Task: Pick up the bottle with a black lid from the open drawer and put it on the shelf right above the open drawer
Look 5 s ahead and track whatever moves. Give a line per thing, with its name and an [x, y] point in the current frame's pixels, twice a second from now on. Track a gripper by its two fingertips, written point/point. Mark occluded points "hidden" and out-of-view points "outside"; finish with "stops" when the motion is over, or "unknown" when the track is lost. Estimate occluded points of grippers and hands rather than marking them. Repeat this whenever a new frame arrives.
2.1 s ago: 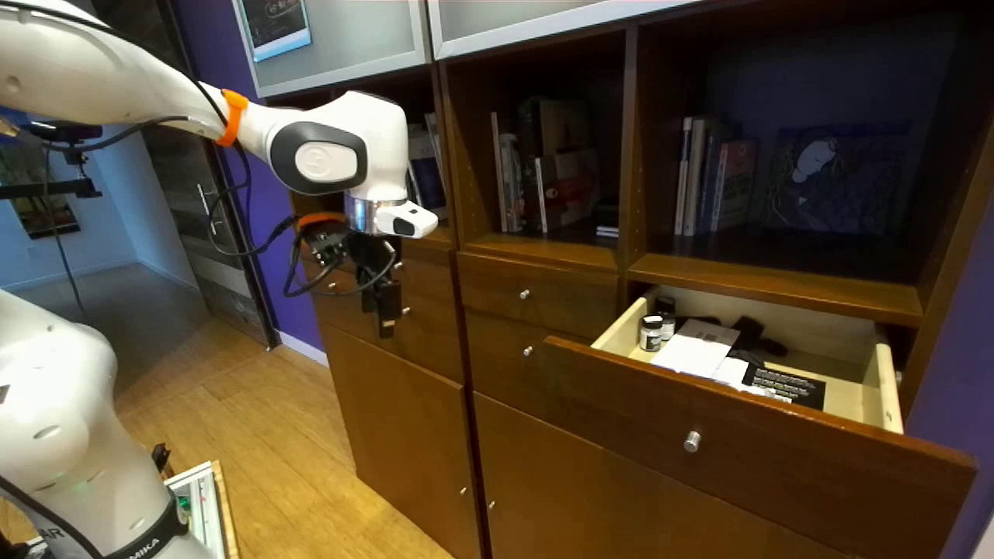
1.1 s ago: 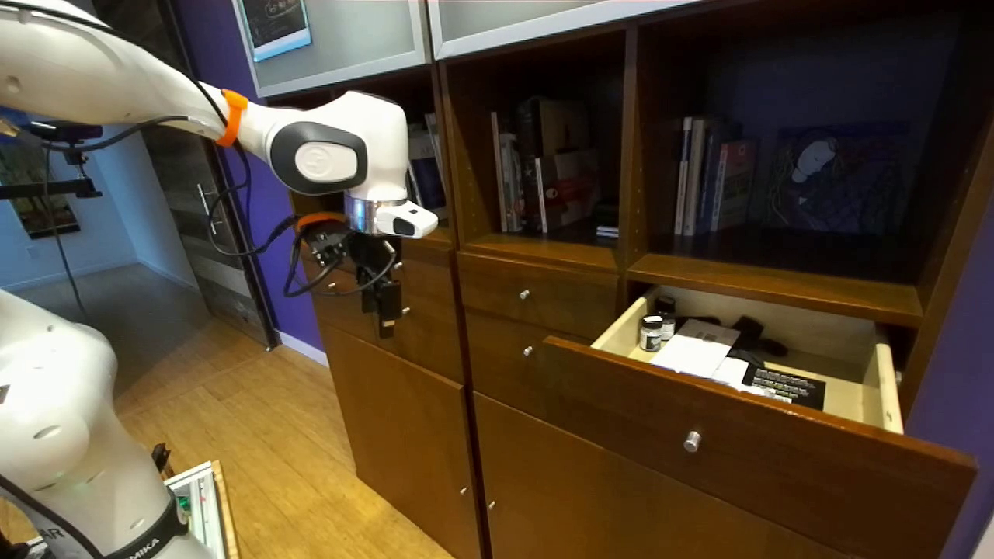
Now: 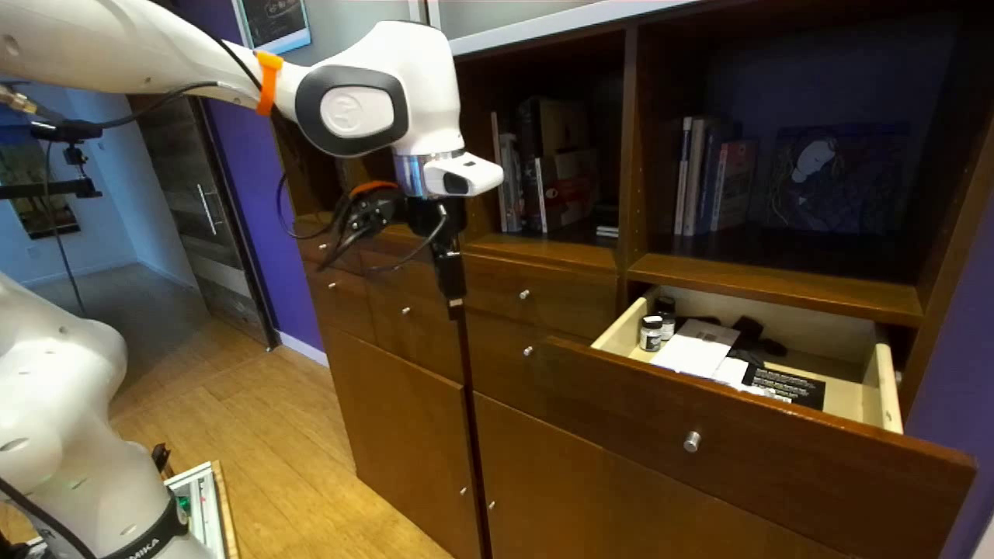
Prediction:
gripper: [458, 318]/[448, 292] [550, 282]/[544, 257] [609, 293]/[602, 267] [613, 302]/[607, 275] [636, 350]/[631, 311] [648, 346]/[642, 306] [662, 349]/[657, 308] [660, 352]/[657, 310] [657, 364]/[657, 319] [656, 371]/[656, 323] [663, 381]/[661, 333]

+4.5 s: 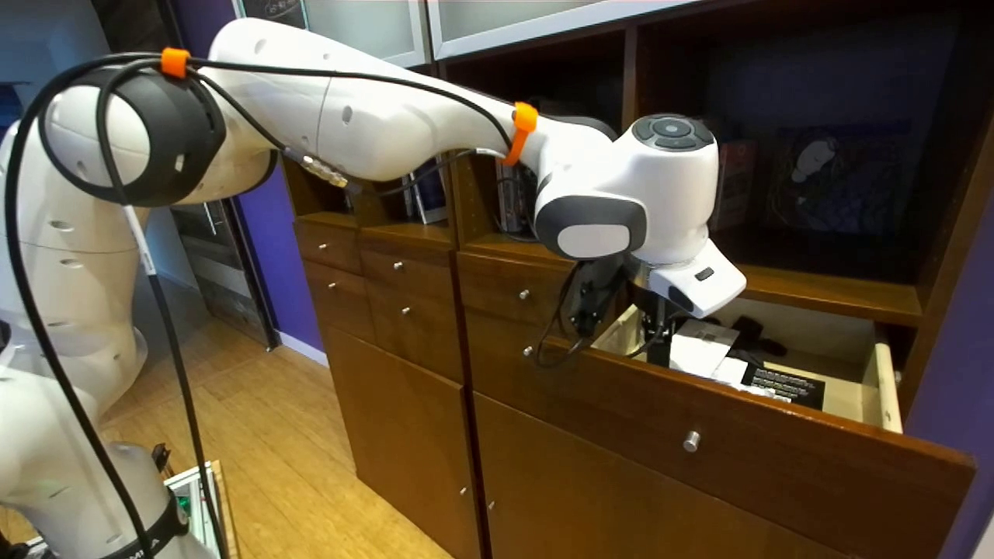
small white bottle with black lid: hidden hidden hidden [655, 342] [655, 342] [656, 342] [657, 343] [658, 345] [657, 343] [656, 340] [660, 314]
gripper: [655, 370]/[656, 323] [662, 380]/[660, 332] [666, 377]/[660, 331] [673, 354]/[660, 310] [666, 341]/[650, 299] [671, 349]/[653, 310] [676, 368]/[658, 327] [683, 379]/[665, 337] [670, 376]/[655, 341] [660, 364]/[653, 349] [671, 323]/[662, 310]

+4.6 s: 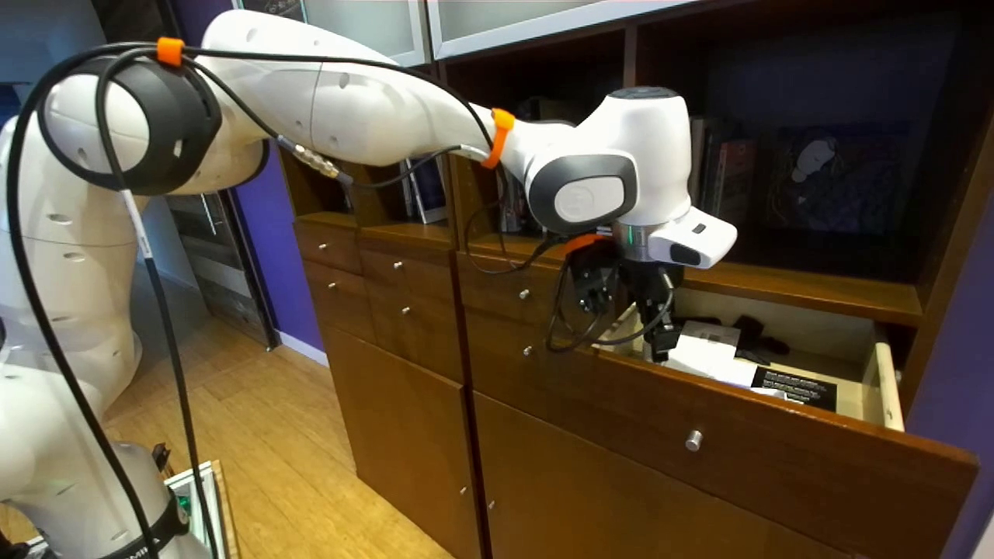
small white bottle with black lid: [655, 340] [661, 308] [667, 276] [674, 254] [688, 253] [696, 258] [700, 258] hidden hidden hidden [707, 256]
gripper: [660, 359]/[654, 345] [673, 313]/[664, 301] [680, 268]/[667, 259] [688, 265]/[674, 257] [701, 264]/[689, 253] [705, 270]/[695, 257] [709, 271]/[698, 254] [711, 271]/[693, 240] [701, 287]/[680, 252] [691, 293]/[659, 263] [568, 271]/[537, 245]

